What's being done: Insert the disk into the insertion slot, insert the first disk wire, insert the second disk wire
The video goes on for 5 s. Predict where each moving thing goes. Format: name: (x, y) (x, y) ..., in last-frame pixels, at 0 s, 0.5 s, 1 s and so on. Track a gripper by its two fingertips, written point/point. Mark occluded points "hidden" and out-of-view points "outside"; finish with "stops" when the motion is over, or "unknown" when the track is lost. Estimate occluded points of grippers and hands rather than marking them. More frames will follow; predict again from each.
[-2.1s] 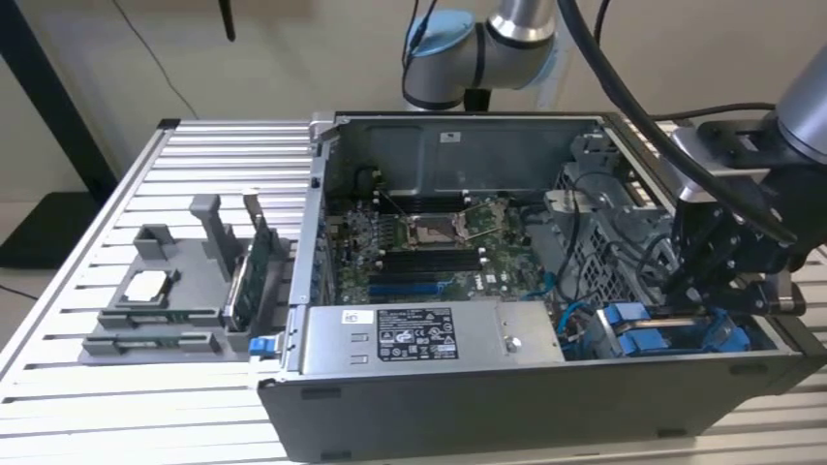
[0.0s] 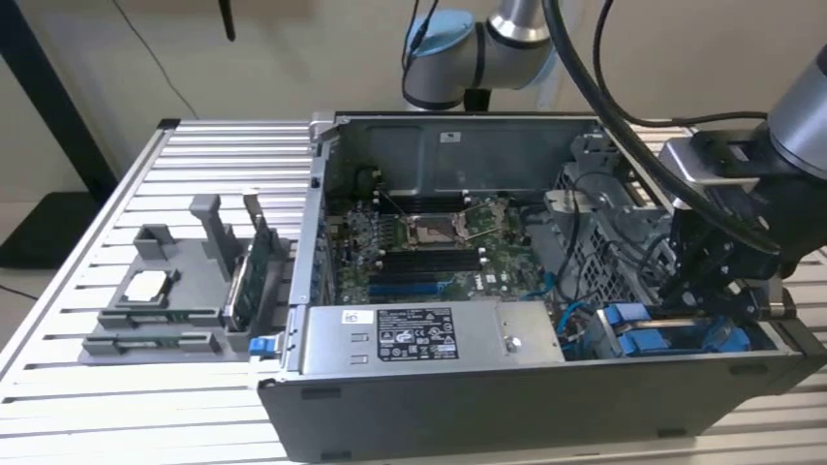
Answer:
gripper: (670, 297)/(673, 304) (669, 299)/(672, 306) (668, 301)/(670, 307) (667, 293)/(673, 307) (671, 288)/(677, 302) (674, 282)/(681, 296) (679, 275)/(685, 289) (683, 269)/(689, 283) (687, 262)/(694, 276) (692, 255)/(699, 269) (695, 251)/(702, 265)

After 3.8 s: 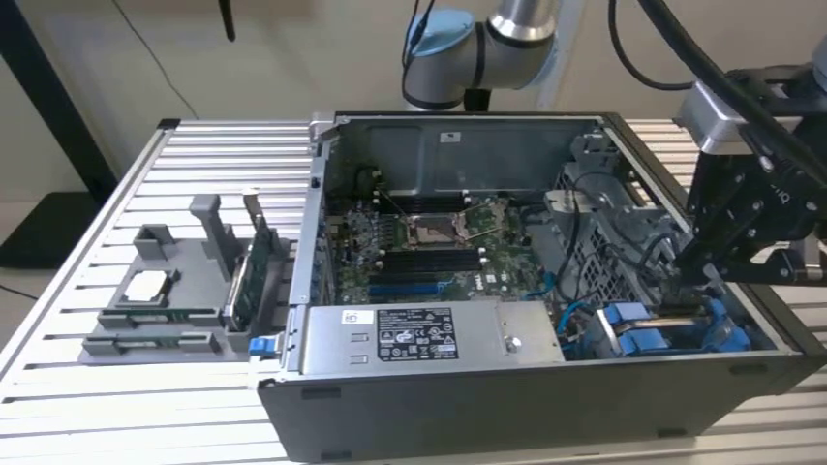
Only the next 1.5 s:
gripper: (685, 265)/(692, 279) (690, 258)/(697, 272) (694, 251)/(701, 266) (695, 251)/(702, 265)

